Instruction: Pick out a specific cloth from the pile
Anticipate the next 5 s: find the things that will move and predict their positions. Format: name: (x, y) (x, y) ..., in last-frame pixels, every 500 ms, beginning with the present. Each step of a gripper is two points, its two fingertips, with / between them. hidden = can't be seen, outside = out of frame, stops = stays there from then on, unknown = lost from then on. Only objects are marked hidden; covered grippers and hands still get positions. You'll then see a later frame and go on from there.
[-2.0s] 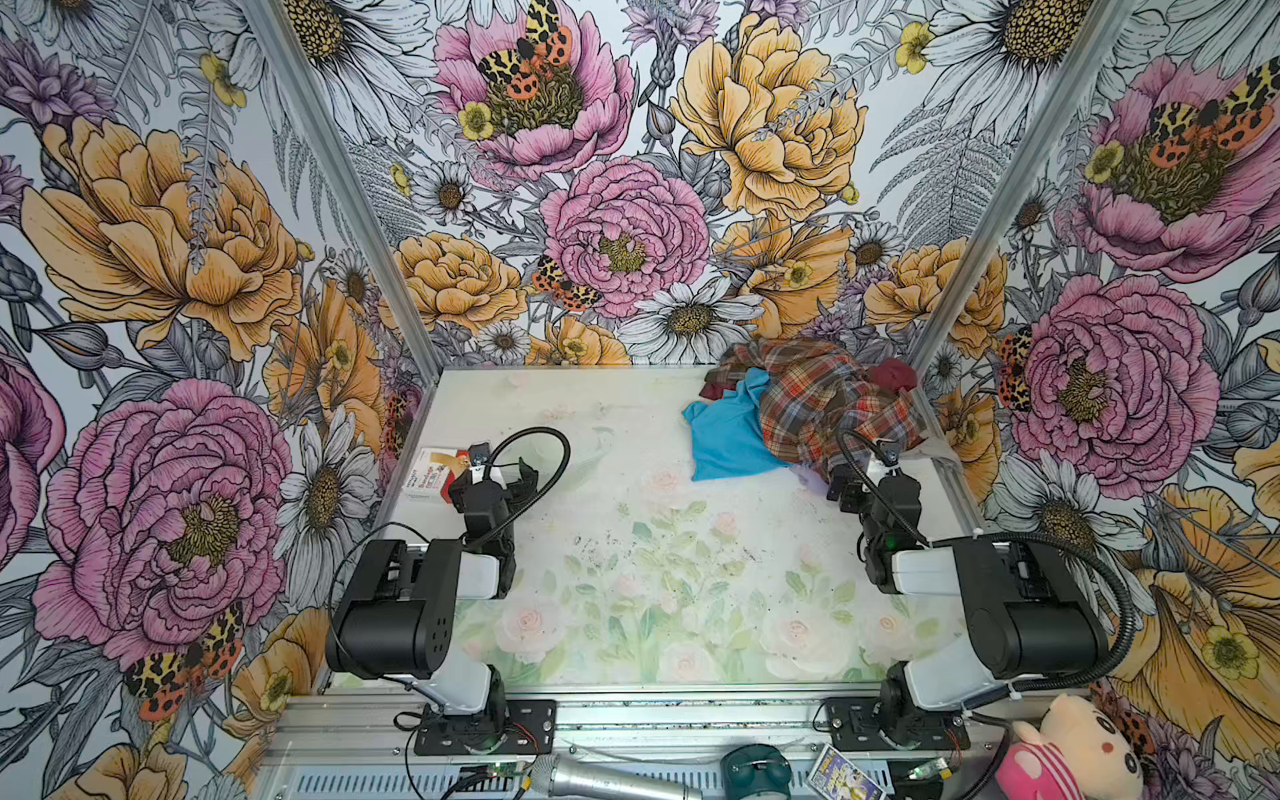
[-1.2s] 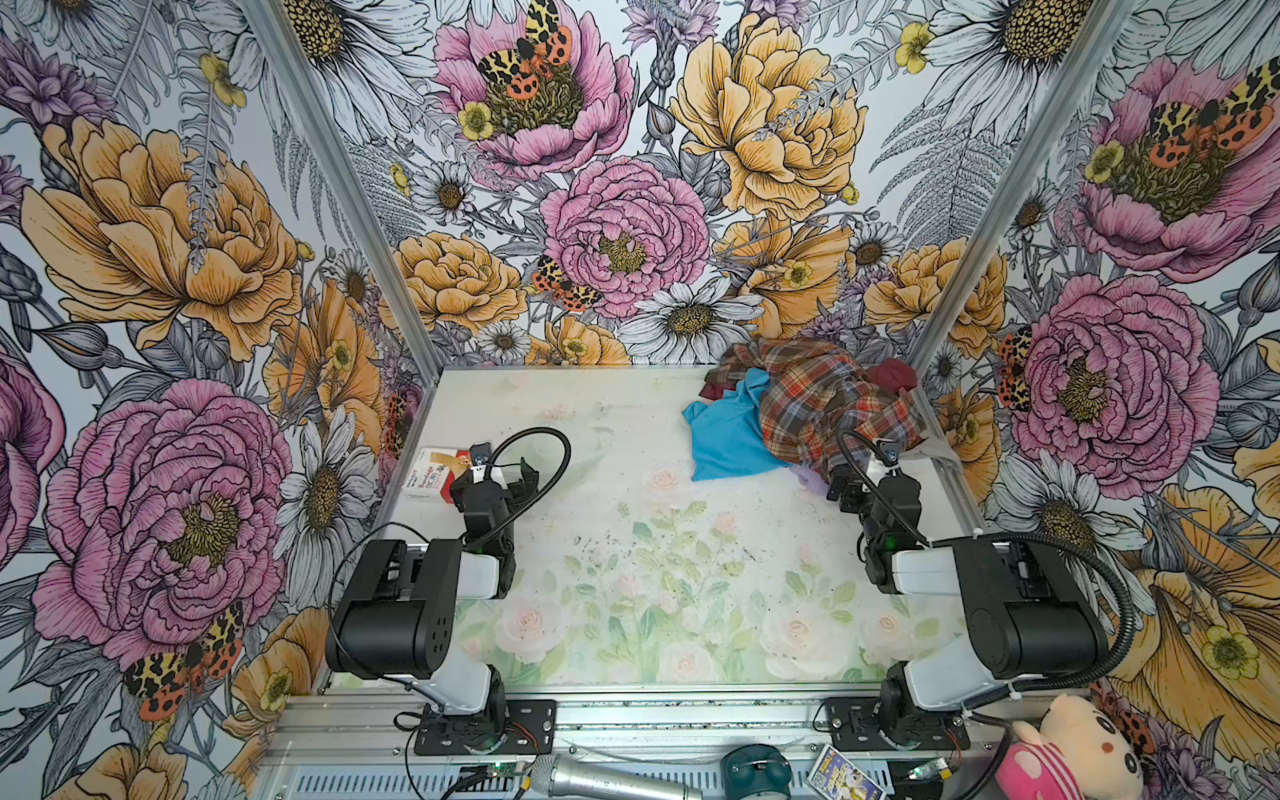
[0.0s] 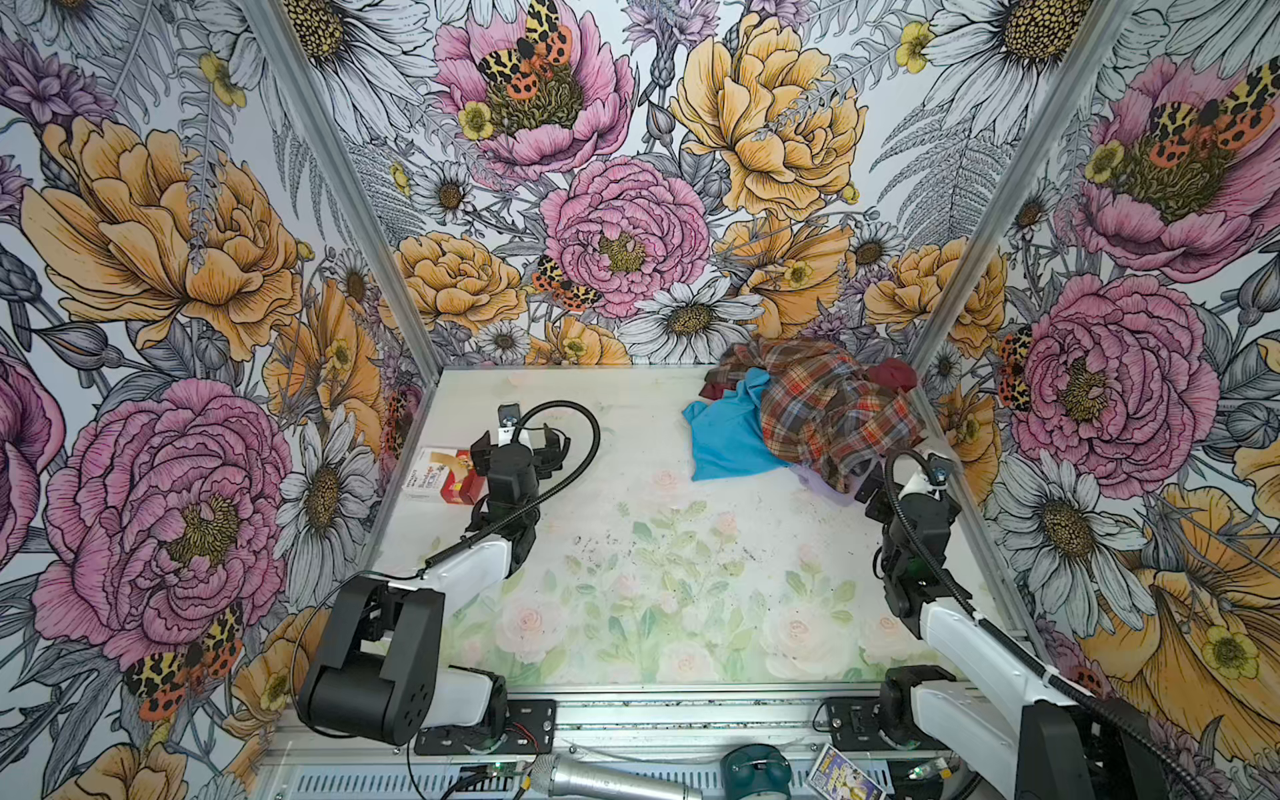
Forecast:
blue cloth: (736, 430) (736, 430) (736, 430) (736, 429) (736, 427) (733, 423) (726, 413) (716, 390) (732, 398) (736, 416) (733, 424)
robot's left gripper: (489, 434)/(543, 428) (578, 426)/(628, 429) (623, 454)/(664, 451) (613, 451)/(652, 441) (551, 432)/(584, 411) (554, 429)/(585, 408) (554, 428)/(585, 408) (564, 427)/(596, 408) (593, 429)/(628, 418) (638, 437)/(677, 444) (700, 453)/(741, 475)
robot's right gripper: (878, 465)/(933, 487) (872, 471)/(924, 498) (776, 469)/(826, 483) (712, 463)/(754, 471) (682, 462)/(716, 465) (699, 462)/(712, 464) (705, 429)/(706, 429) (752, 302)/(754, 303) (743, 321)/(745, 321) (762, 345)/(763, 346) (749, 358)/(751, 359)

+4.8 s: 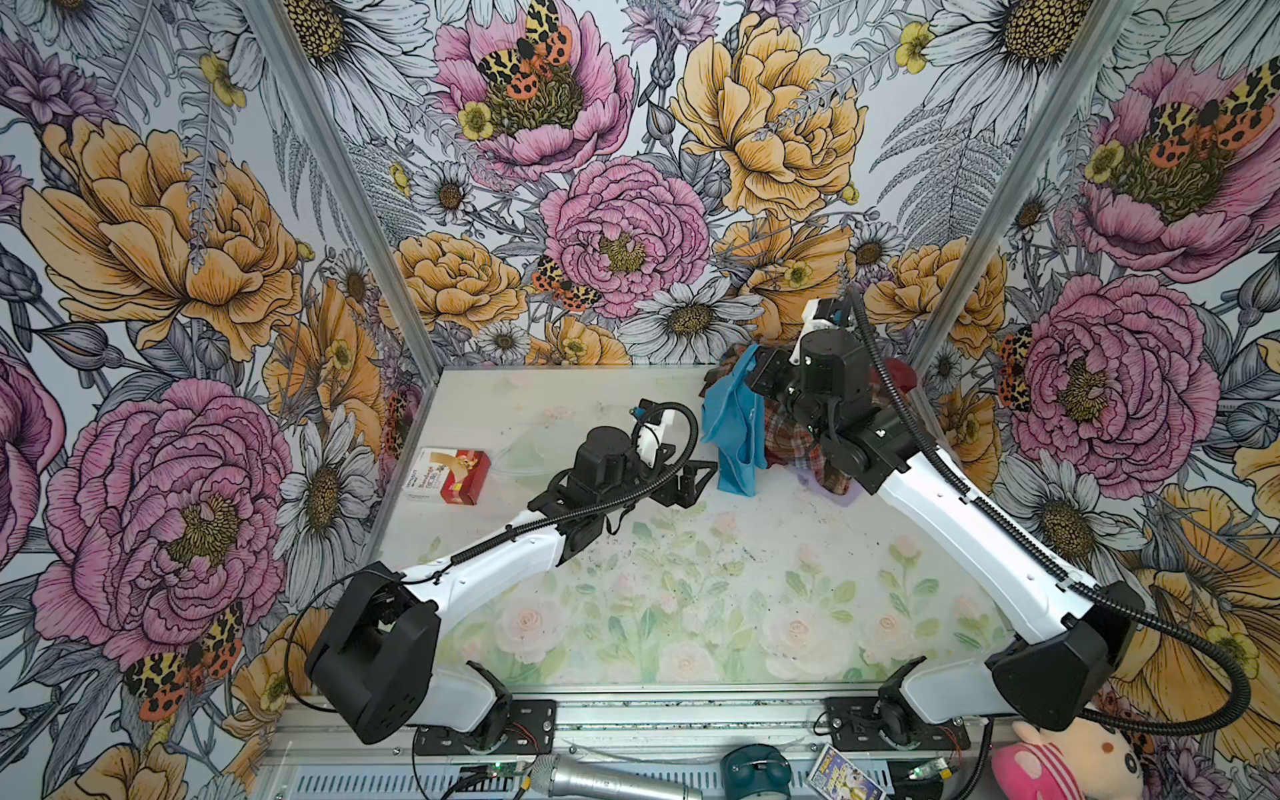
blue cloth: (734, 420) (732, 428) (734, 430) (728, 427) (700, 407) (650, 402) (568, 374) (541, 372) (548, 385) (554, 396) (556, 404)
robot's left gripper: (675, 449)/(715, 467) (705, 432)/(748, 455) (702, 393)/(739, 409) (717, 396)/(719, 397) (686, 357)/(688, 357) (621, 342)/(623, 342) (536, 309)/(538, 309) (509, 314)/(511, 313) (518, 324)/(520, 323) (543, 364)/(544, 363) (543, 398)/(545, 397)
robot's right gripper: (757, 351)/(759, 352) (746, 363)/(747, 364) (752, 363)/(753, 364) (766, 373)/(767, 374) (754, 392)/(775, 406) (724, 455)/(759, 461) (668, 482)/(704, 473) (665, 476)/(702, 463) stops

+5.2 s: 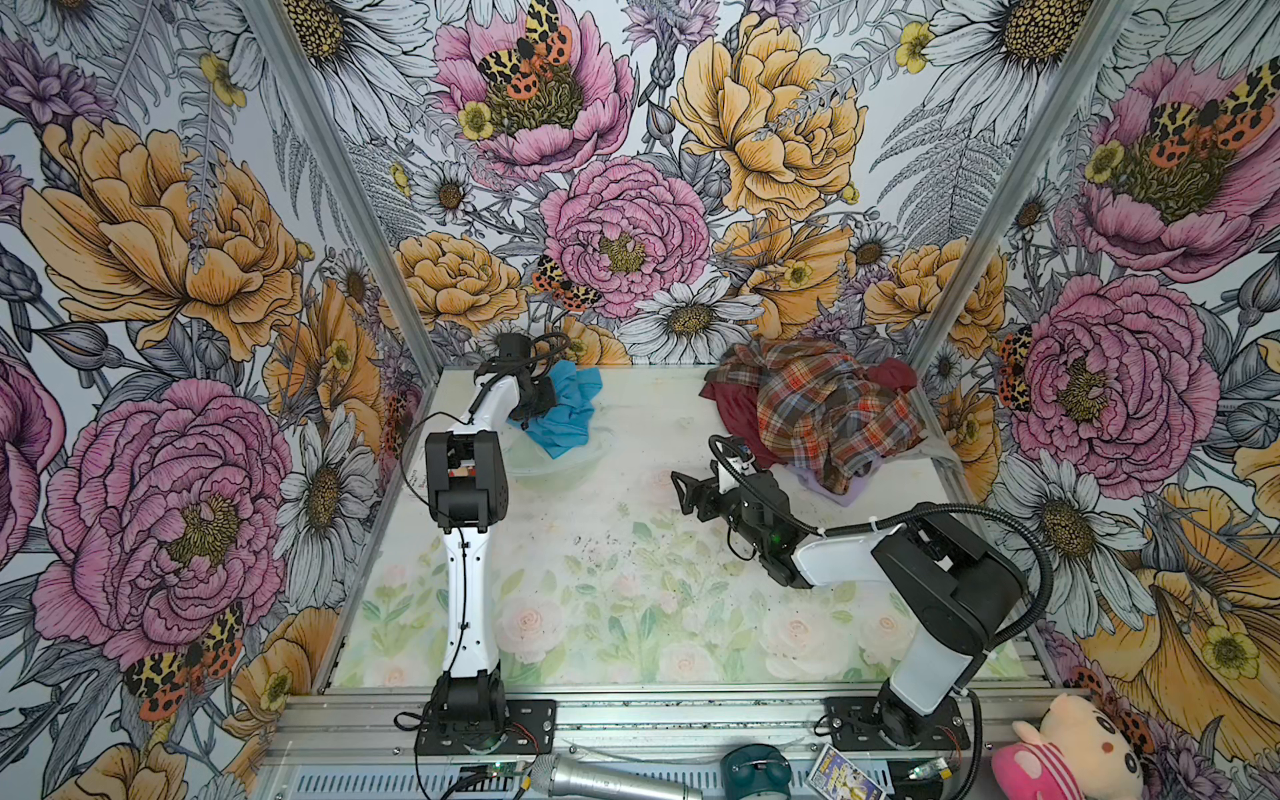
robot's left gripper: (545, 408)/(546, 408) (531, 414)/(552, 408) (523, 403)/(564, 393) (515, 384)/(563, 376) (482, 417)/(533, 405) (486, 427)/(537, 419) (484, 444)/(536, 435) (462, 447)/(514, 434) (472, 468)/(521, 458) (482, 470)/(532, 463) (482, 468)/(532, 462)
robot's right gripper: (674, 473)/(711, 463) (673, 476)/(711, 465) (667, 478)/(706, 466) (666, 484)/(706, 473) (667, 485)/(707, 475) (679, 470)/(723, 463) (740, 433)/(794, 425) (833, 439)/(893, 441) (853, 457)/(909, 466) (850, 465)/(904, 474) (843, 472)/(895, 480)

